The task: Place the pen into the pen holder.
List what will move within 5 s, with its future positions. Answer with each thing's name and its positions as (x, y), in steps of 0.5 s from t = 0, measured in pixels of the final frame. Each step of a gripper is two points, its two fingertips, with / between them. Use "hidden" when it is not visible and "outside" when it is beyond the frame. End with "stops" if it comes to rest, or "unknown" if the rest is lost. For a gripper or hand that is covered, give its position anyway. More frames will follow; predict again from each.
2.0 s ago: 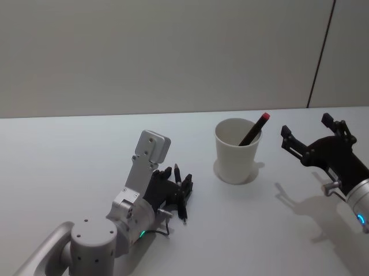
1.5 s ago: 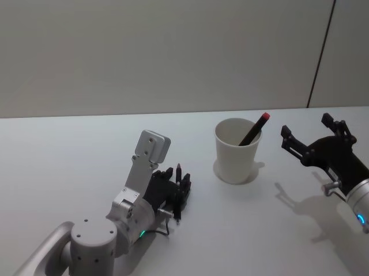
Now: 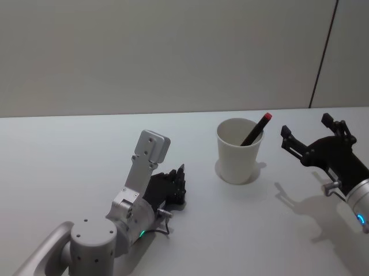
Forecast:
black pen with silver tip: (173, 191) (173, 191) (173, 191) (166, 188) (155, 184) (151, 156) (162, 122) (181, 95) (197, 87) (209, 84) (213, 88)
robot's left gripper: (174, 176)/(180, 179) (174, 176)/(180, 178) (174, 176)/(180, 178) (171, 172)/(176, 174) (156, 168)/(161, 169) (151, 140)/(157, 142) (163, 105)/(169, 107) (187, 76)/(194, 79) (206, 65)/(212, 68) (211, 68)/(218, 71) (217, 71)/(224, 74)
robot's right gripper: (284, 128)/(323, 115) (284, 128)/(323, 115) (284, 128)/(323, 115) (284, 128)/(323, 115) (284, 128)/(323, 115) (284, 128)/(323, 115) (284, 128)/(323, 115) (284, 128)/(323, 115) (282, 126)/(321, 113) (280, 123)/(315, 110) (287, 123)/(317, 110)

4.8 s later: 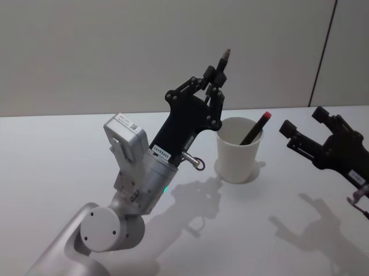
robot's right gripper: (284, 123)/(316, 109) (292, 119)/(319, 109) (294, 117)/(320, 108) (295, 109)/(319, 104) (295, 78)/(310, 88) (263, 48)/(273, 68) (250, 28)/(262, 52) (250, 17)/(266, 38) (237, 27)/(257, 42) (227, 39)/(249, 51) (217, 50)/(240, 60)

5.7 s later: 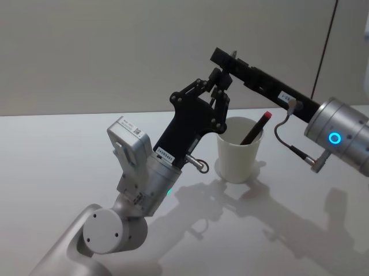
black pen with silver tip: (216, 90) (216, 90) (216, 91) (216, 91) (216, 91) (216, 91) (216, 91) (215, 92) (215, 93) (215, 93) (221, 77)
robot's left gripper: (220, 72)/(227, 75) (220, 72)/(227, 75) (220, 72)/(227, 75) (220, 72)/(227, 75) (220, 72)/(227, 75) (220, 72)/(227, 75) (220, 72)/(227, 75) (220, 72)/(227, 75) (215, 66)/(236, 77) (206, 61)/(245, 83) (204, 60)/(247, 84)
robot's right gripper: (216, 52)/(237, 60) (220, 54)/(231, 59) (226, 57)/(229, 58) (226, 57)/(229, 58) (226, 57)/(229, 58) (226, 57)/(229, 58) (226, 57)/(229, 58) (226, 57)/(229, 58) (226, 57)/(229, 58) (226, 57)/(229, 58) (232, 43)/(235, 44)

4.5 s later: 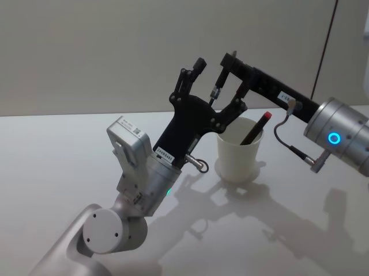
black pen with silver tip: (215, 93) (221, 77) (230, 61) (251, 39) (264, 43) (274, 55) (265, 79) (253, 94) (245, 107) (237, 125) (230, 139)
black marker with red end: (248, 139) (248, 139) (248, 139) (248, 139) (248, 139) (248, 139) (248, 139) (248, 139) (247, 138) (245, 135) (243, 133)
robot's right gripper: (226, 57)/(229, 58) (232, 43)/(235, 44) (245, 21)/(248, 22) outside outside (281, 20)/(286, 19) (268, 50)/(273, 49) (255, 63)/(259, 62) (244, 70)/(253, 68) (234, 74)/(258, 68) (237, 63)/(269, 54)

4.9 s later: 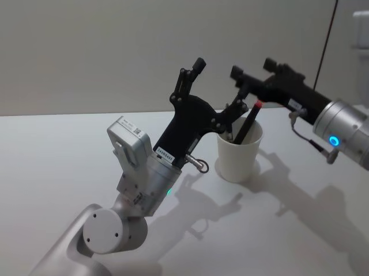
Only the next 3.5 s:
robot's left gripper: (204, 60)/(246, 84) (204, 60)/(246, 84) (202, 62)/(244, 85) (191, 72)/(231, 92) (177, 83)/(215, 103) (160, 94)/(197, 113) (153, 97)/(190, 116) (153, 97)/(190, 116)
robot's right gripper: (233, 70)/(265, 61) (265, 31)/(302, 23) (281, 25)/(320, 17) (282, 62)/(321, 52) (283, 101)/(322, 90) (284, 127)/(323, 114) stops

